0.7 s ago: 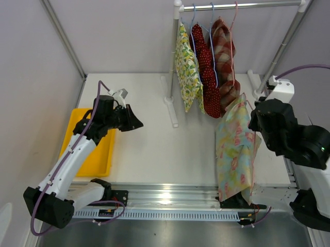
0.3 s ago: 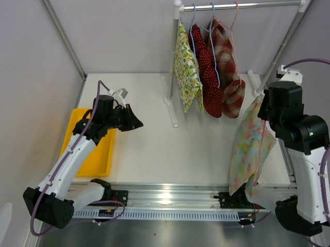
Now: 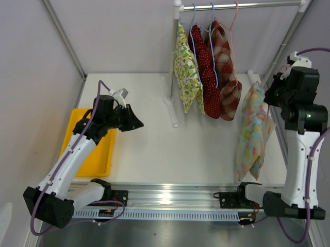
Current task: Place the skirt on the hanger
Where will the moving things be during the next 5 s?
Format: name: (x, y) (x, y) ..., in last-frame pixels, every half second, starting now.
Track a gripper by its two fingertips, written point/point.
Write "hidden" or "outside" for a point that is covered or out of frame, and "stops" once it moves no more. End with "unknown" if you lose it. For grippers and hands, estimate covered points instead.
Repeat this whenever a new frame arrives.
pastel floral skirt: (254, 131) (254, 98) (249, 71) (245, 55) (245, 51) (245, 48) (244, 48) (243, 49) (243, 54) (248, 67) (245, 62)
pink wire hanger: (268, 111) (272, 77) (265, 52) (259, 38) (257, 34) (255, 31) (253, 31) (252, 32) (253, 35) (255, 43) (253, 43)
robot's right gripper: (268, 93)/(269, 93) (271, 65)/(271, 65) (273, 28)/(274, 28) (259, 25)/(260, 25) (259, 16)/(259, 16) (254, 17)/(255, 17) (251, 20)/(252, 20) (251, 24)/(251, 24) (251, 26)/(251, 26) (247, 32)/(260, 35) (261, 44)/(282, 54)

